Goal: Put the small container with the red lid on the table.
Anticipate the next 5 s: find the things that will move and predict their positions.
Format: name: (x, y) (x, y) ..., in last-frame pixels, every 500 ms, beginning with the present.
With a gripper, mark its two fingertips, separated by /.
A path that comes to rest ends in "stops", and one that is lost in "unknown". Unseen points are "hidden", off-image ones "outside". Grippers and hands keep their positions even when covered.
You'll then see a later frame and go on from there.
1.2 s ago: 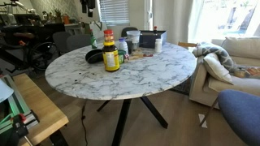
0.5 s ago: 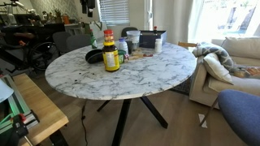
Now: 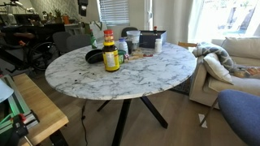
small container with red lid: (108, 35) (108, 35) (108, 35) (109, 35) (109, 35) (109, 35) (112, 30) (117, 22) (111, 18) (104, 16) (98, 23)
gripper: (84, 17)/(81, 15) (82, 16)/(80, 15) (90, 16)/(89, 16) (99, 23)/(98, 22) (106, 29)/(105, 26) (108, 35)/(107, 31) (109, 36)/(108, 34) (117, 24)/(116, 22) (109, 15)/(106, 14) (106, 16)/(102, 14) (93, 27)/(89, 25)

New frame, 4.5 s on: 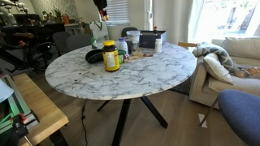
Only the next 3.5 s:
small container with red lid: (104, 15) (97, 24) (91, 32) (92, 39) (93, 47) (97, 47) (100, 48) (100, 49)
gripper: (105, 16)/(101, 15) (93, 28)/(88, 26) (93, 33)/(89, 31) (93, 42)/(89, 40) (95, 48)/(91, 46) (101, 47)/(98, 46) (100, 49)/(97, 47) (101, 49)/(97, 47)

